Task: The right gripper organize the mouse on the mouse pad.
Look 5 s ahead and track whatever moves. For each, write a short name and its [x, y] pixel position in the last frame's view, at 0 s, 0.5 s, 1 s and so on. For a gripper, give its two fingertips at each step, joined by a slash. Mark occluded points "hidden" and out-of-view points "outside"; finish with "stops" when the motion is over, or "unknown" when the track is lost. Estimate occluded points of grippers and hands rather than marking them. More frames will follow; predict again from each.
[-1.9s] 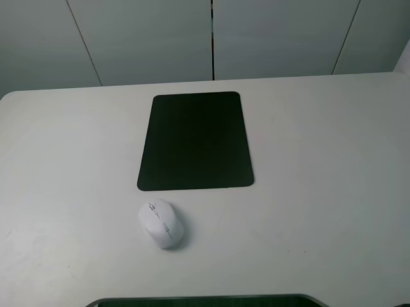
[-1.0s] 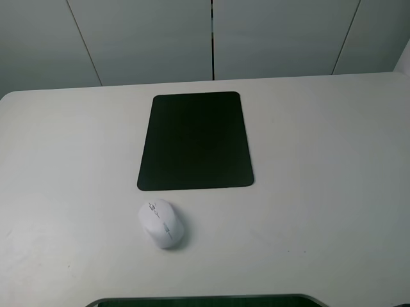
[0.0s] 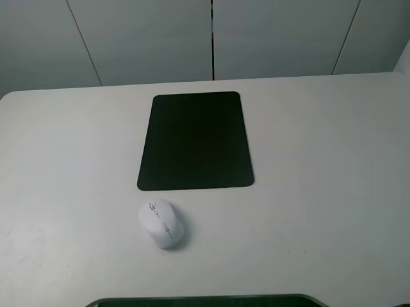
right gripper: outside outside [368, 108]/[393, 103] [265, 161]/[325, 145] [221, 207]/[276, 181] [176, 225]/[227, 194] [142, 231]/[190, 197] [134, 232]/[182, 198] [130, 232]/[178, 198] [134, 235]/[180, 202] [139, 239]/[183, 205]

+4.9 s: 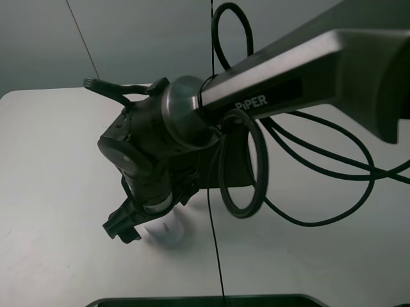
white computer mouse: [161, 224] [161, 224] [161, 224] [162, 223] [163, 221] [160, 212] [168, 186] [197, 147] [201, 125] [200, 113] [202, 123]
right gripper: [139, 239]/[183, 205] [138, 239]/[183, 205] [141, 242]/[184, 209] [146, 238]/[180, 212] [149, 234]/[176, 213] [145, 225]/[174, 204] [150, 198]/[183, 177] [179, 153]/[213, 141] [184, 128]/[217, 122] [183, 114]/[215, 113] [184, 125]/[219, 123]

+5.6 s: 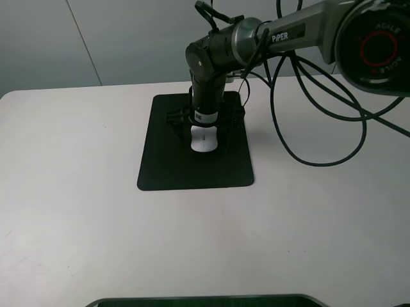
right gripper: [184, 139]/[224, 136] [183, 124]/[229, 121] [227, 124]/[276, 121] [307, 135]/[356, 133] [383, 139]/[409, 140] outside outside outside outside outside outside

